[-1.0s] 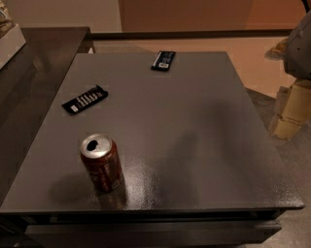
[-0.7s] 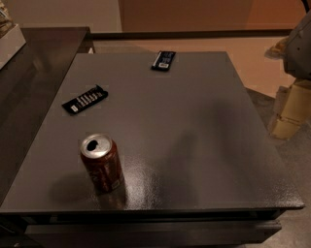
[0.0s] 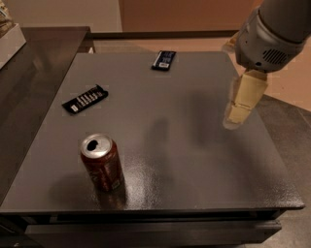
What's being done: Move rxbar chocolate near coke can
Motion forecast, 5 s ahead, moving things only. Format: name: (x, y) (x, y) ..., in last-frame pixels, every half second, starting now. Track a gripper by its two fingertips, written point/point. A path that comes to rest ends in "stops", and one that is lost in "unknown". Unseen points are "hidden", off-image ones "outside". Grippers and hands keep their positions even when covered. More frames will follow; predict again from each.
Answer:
robot gripper with tan fingers: (231, 126)/(224, 49) (201, 116)/(190, 46) (176, 110)/(164, 46) (155, 106)/(141, 48) (143, 106)/(124, 53) (135, 107)/(109, 59) (127, 108)/(95, 65) (121, 109)/(85, 72) (116, 109)/(79, 75) (114, 109)/(75, 77) (114, 109)/(75, 78)

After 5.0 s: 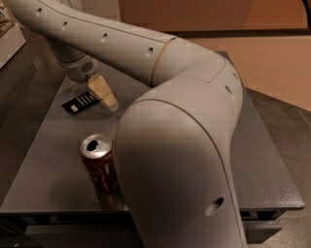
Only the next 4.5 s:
black rxbar chocolate bar: (86, 100) (87, 101) (91, 104) (100, 102) (112, 106) (122, 115) (128, 130) (130, 144) (129, 147) (128, 147)
robot gripper with tan fingers: (114, 109)/(75, 78) (110, 109)/(82, 90) (104, 104)/(92, 95) (107, 95)/(100, 90) (117, 94)/(112, 93) (128, 102)/(123, 101) (134, 117)/(129, 115) (136, 129)/(131, 127) (134, 133)/(129, 131) (147, 141)/(111, 115)

